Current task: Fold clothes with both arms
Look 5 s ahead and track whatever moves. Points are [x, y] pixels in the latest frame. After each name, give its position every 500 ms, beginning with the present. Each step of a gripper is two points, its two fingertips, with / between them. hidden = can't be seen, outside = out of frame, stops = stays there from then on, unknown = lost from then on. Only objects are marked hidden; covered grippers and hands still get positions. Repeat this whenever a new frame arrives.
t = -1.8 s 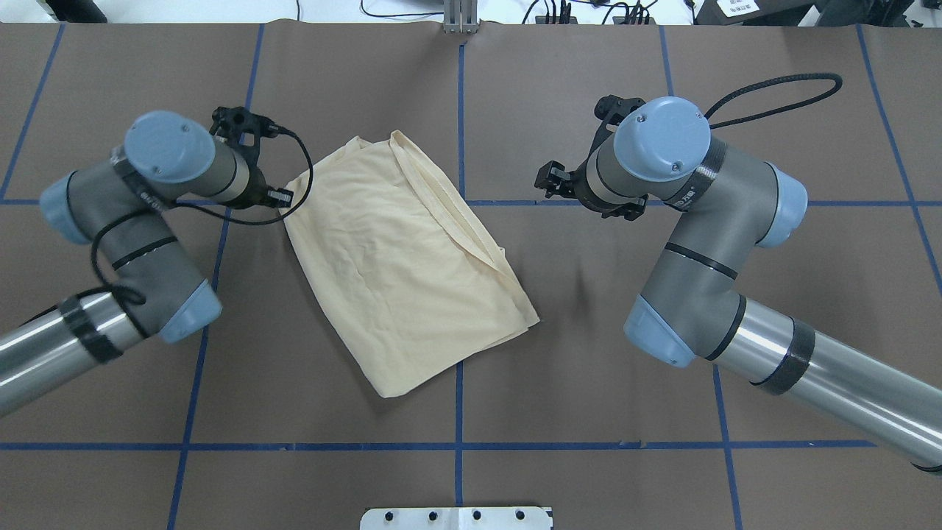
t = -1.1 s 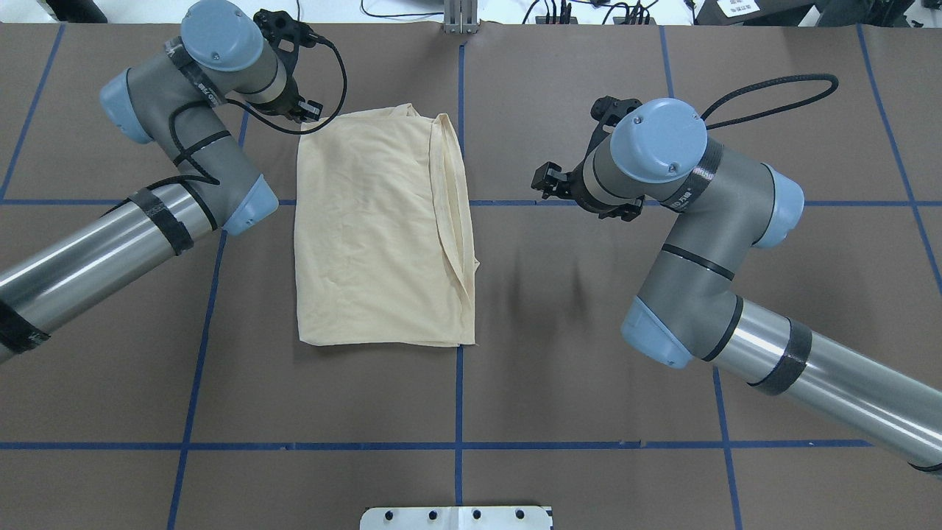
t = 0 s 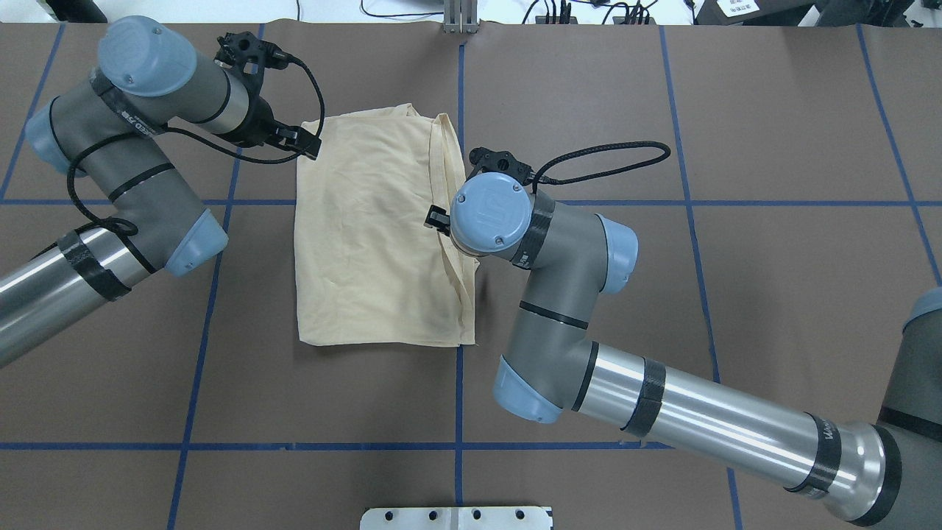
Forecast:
cream cloth garment: [383, 230] [383, 230] [383, 230] [383, 230] [383, 230] [383, 230] [383, 230] [383, 230] [386, 232] [404, 243] [423, 255]
robot's right gripper: [446, 228]/[496, 246] [456, 244]/[484, 255] [462, 259]/[476, 264] [462, 262]/[477, 267] [465, 264]/[479, 269] [469, 265]/[483, 270] [468, 264]/[482, 268] [470, 264]/[481, 268] [473, 266]/[474, 266] [512, 285]/[513, 285] [521, 304]/[531, 307]

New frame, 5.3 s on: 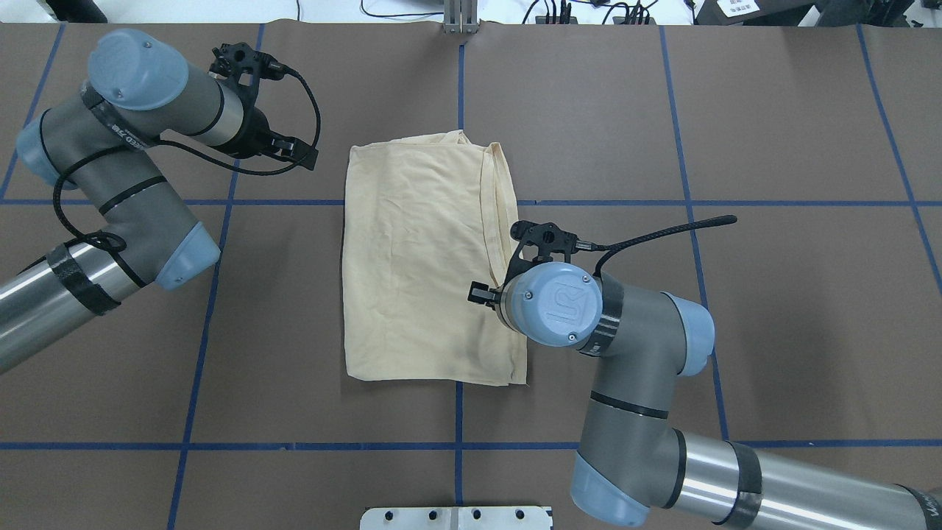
robot's left gripper: [266, 151]/[313, 164] [264, 156]/[311, 170] [265, 159]/[312, 172] [265, 159]/[312, 173] [265, 160]/[312, 173] [266, 159]/[312, 173] [266, 159]/[312, 173] [274, 173]/[322, 184] [314, 284]/[365, 285] [338, 358]/[387, 355] [355, 378]/[387, 377]
robot's right gripper: [495, 300]/[526, 308] [478, 300]/[525, 296] [498, 295]/[523, 286] [501, 297]/[514, 292] [504, 298]/[513, 295] [519, 296]/[519, 296] [547, 307]/[556, 305] [518, 293]/[570, 291] [523, 292]/[579, 296] stops

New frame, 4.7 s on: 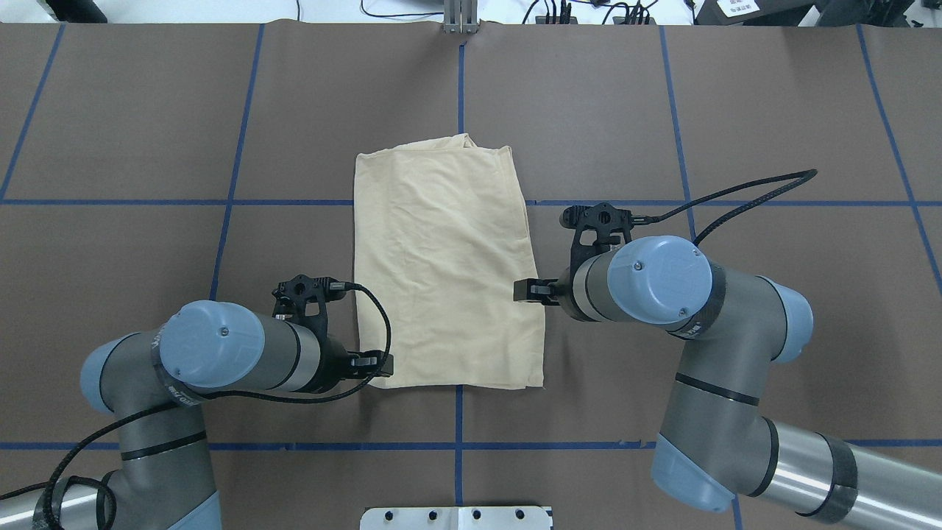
robot's left gripper: [344, 371]/[390, 369] [356, 381]/[388, 379] [373, 379]/[389, 378] [381, 378]/[382, 378] stops
robot's right gripper: [528, 295]/[583, 298] [528, 295]/[584, 298] [528, 296]/[584, 299] [523, 301]/[578, 313] [510, 344]/[555, 377] [497, 362]/[530, 395] [499, 362]/[528, 392] [493, 357]/[517, 383] [487, 356]/[509, 381] stops

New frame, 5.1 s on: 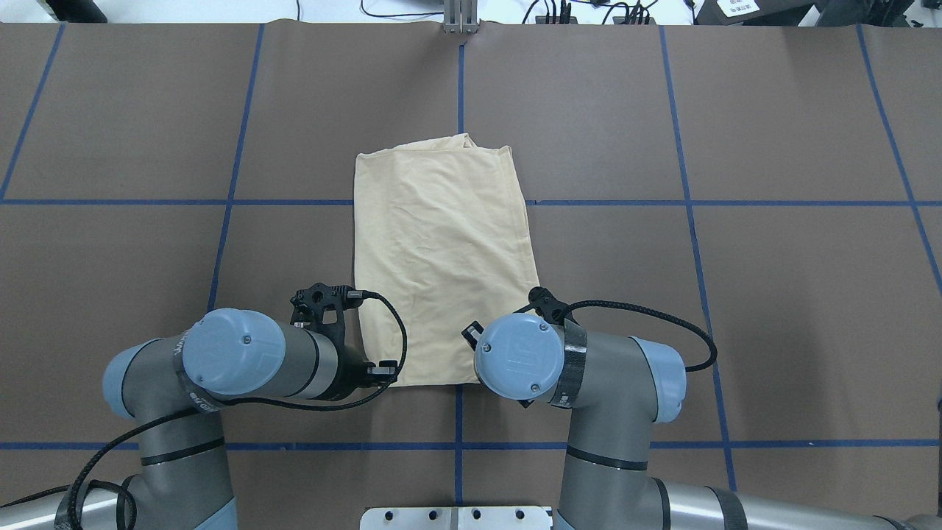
cream cloth garment: [447, 266] [447, 266] [451, 293] [455, 322] [458, 339] [456, 319] [452, 303] [450, 293] stops
robot's left gripper: [383, 379]/[384, 378] [383, 379]/[385, 378] [389, 380]/[390, 380] [389, 407]/[391, 407] [382, 385]/[384, 385] [384, 295]/[385, 295] [380, 249]/[382, 249] [374, 227]/[381, 227] [316, 186]/[363, 193] [186, 152]/[238, 177] outside
robot's right gripper: [490, 361]/[500, 373] [495, 364]/[497, 366] [496, 364]/[498, 367] [516, 417]/[518, 421] [507, 357]/[510, 360] [487, 275]/[489, 278] [483, 246]/[486, 248] [493, 223]/[503, 231] [520, 182]/[569, 210] [655, 178]/[718, 194] [874, 192]/outside

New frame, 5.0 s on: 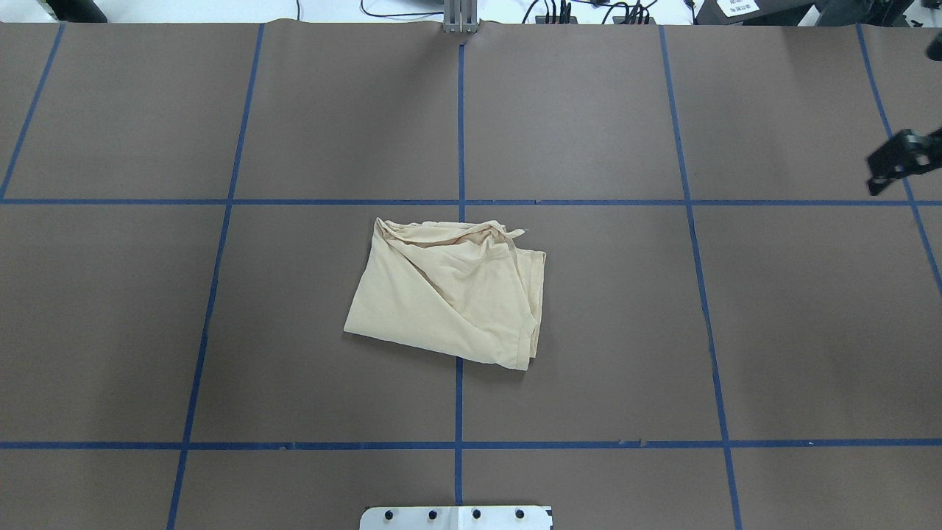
robot's right gripper: [872, 191]/outside outside outside stops

